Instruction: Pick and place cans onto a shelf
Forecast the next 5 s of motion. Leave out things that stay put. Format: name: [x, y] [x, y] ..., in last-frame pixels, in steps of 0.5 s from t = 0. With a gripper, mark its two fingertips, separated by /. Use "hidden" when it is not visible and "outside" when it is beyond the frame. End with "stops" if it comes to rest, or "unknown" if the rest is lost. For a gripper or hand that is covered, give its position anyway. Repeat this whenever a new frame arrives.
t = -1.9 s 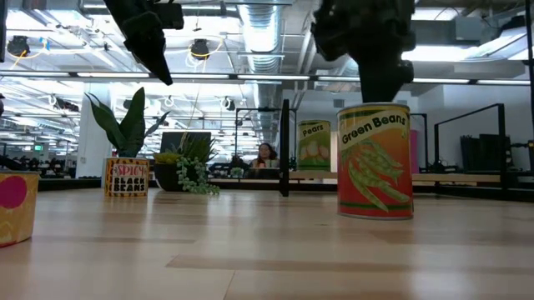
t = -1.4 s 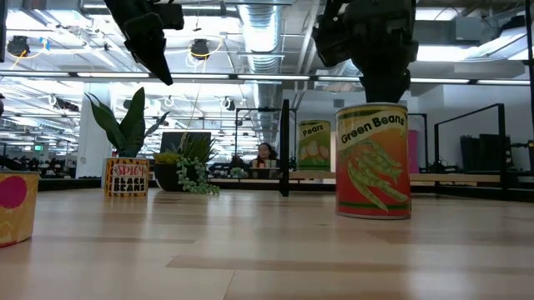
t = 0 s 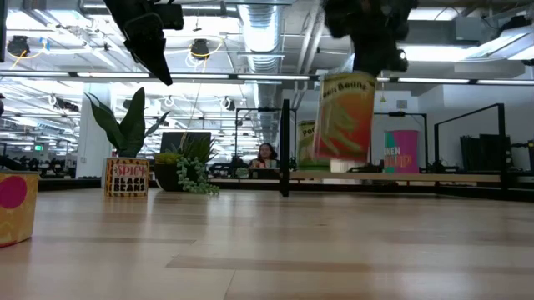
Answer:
green beans can: [345, 118] [339, 68] [334, 84] [321, 111] [306, 137] [309, 142] [310, 143] hidden hidden hidden hidden
robot's right gripper: [355, 89]/[355, 90] [355, 49]/[355, 49] [348, 58]/[348, 58] [327, 104]/[327, 104] [312, 115]/[312, 115] [317, 121]/[317, 121] [318, 121]/[318, 121] [319, 127]/[319, 127] [318, 127]/[321, 128] [318, 122]/[322, 123] [326, 126]/[330, 127]

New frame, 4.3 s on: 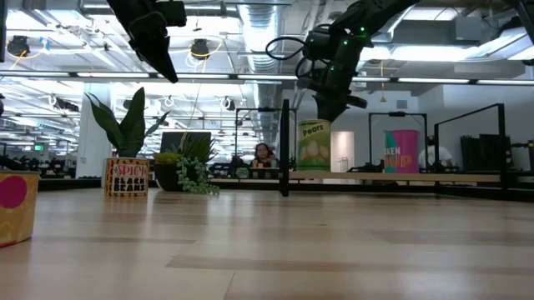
robot's right gripper: [317, 126]/[321, 128] [329, 127]/[333, 128] [331, 128]/[335, 128] [326, 141]/[331, 141] [333, 128]/[338, 128] [331, 128]/[336, 129] [327, 127]/[331, 128] [322, 126]/[327, 127] [333, 115]/[338, 117] [311, 116]/[316, 119] [305, 118]/[310, 121]

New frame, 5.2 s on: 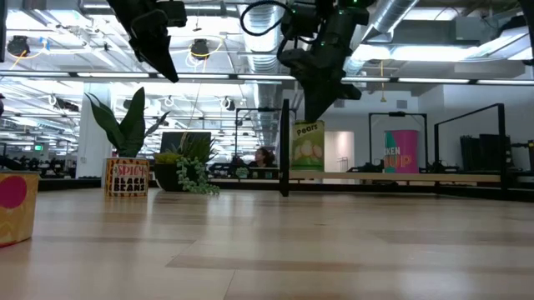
robot's left gripper: [176, 83]/[176, 83] [175, 83]/[175, 83] [170, 86]/[170, 86] [129, 130]/[129, 130] [150, 125]/[151, 123] [152, 124]/[154, 122] [153, 124]/[155, 122] [153, 124]/[154, 122] [142, 108]/[141, 105] [21, 51]/[9, 42] outside
robot's right gripper: [307, 119]/[311, 122] [309, 121]/[314, 124] [326, 115]/[331, 117] [372, 95]/[376, 96] [420, 82]/[425, 82] [474, 82]/[477, 88] outside outside outside outside outside

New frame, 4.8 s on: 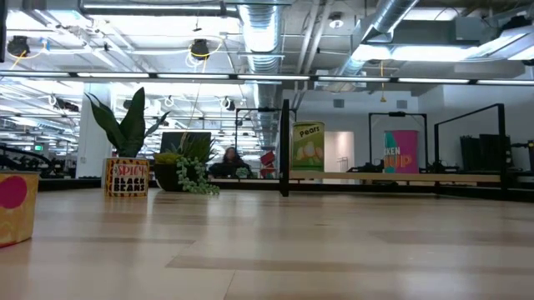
yellow pineapple can with pink dots: [3, 209] [3, 209] [3, 209] [3, 209] [46, 210] [152, 212] [173, 212] [173, 212] [208, 206] [260, 196] [260, 196]
spicy black beans can: [127, 178] [127, 178] [127, 178] [127, 178] [127, 178] [127, 178] [127, 178] [127, 178] [127, 178] [127, 178] [166, 179]
blue tomatoes can: hidden hidden [524, 160] [517, 162] [513, 163] stops
robot's left gripper: outside outside outside outside outside outside [32, 91]/[15, 83] [43, 217]/[43, 217] [214, 173]/[214, 173] [121, 105]/[121, 105] [111, 141]/[111, 141]
robot's right gripper: outside outside [442, 130]/[442, 130] outside outside outside outside outside outside outside [528, 26]/[528, 28]

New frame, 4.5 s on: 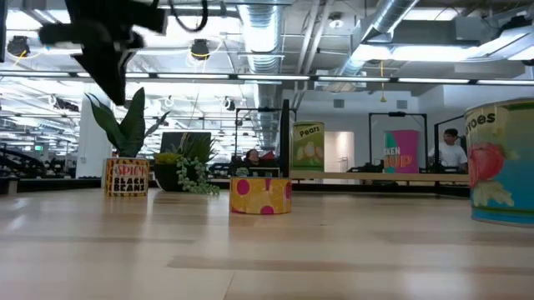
spicy black beans can: [127, 178] [166, 179] [205, 180] [228, 181] [234, 181] stops
blue tomatoes can: [513, 163] [513, 163] [513, 163] [513, 163] [513, 163] [513, 163] [513, 163] [503, 161] [437, 160] [339, 178] [342, 178]
robot's left gripper: [121, 105]/[121, 105] [111, 141]/[111, 141] [155, 170]/[155, 170] [97, 138]/[97, 138] [118, 134]/[118, 134] [150, 127]/[150, 127] [152, 127]/[152, 127] [153, 127]/[153, 127] [152, 127]/[152, 127] [160, 127]/[160, 127] [167, 125]/[167, 125]
robot's right gripper: outside [528, 26]/[528, 28] outside outside outside outside outside outside outside outside [376, 140]/[377, 140]

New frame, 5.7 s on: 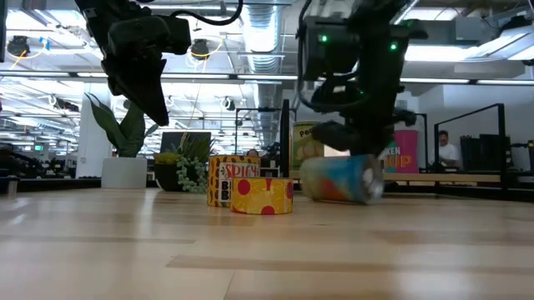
yellow pineapple can with pink dots: [262, 196] [261, 196] [253, 196] [216, 196] [179, 196] [149, 196] stops
spicy black beans can: [234, 181] [234, 181] [225, 181] [180, 179] [135, 177] [99, 176] stops
blue tomatoes can: [341, 179] [328, 179] [311, 178] [280, 178] [250, 177] [225, 177] [225, 177] [225, 177] [225, 177] [258, 177] [273, 178]
robot's left gripper: [165, 125]/[165, 125] [164, 125]/[164, 125] [160, 125]/[160, 125] [159, 126]/[159, 126] [159, 164]/[159, 164] [149, 147]/[149, 147] [171, 152]/[171, 152] [191, 157]/[191, 157] [188, 162]/[188, 162] [252, 165]/[252, 165] [196, 118]/[196, 118]
robot's right gripper: [360, 175]/[361, 174] [376, 184]/[377, 183] [340, 175]/[341, 175] [284, 133]/[285, 133] [302, 111]/[303, 112] [340, 115]/[342, 115] [331, 110]/[332, 111] [330, 92]/[331, 93] outside outside outside/[425, 1]

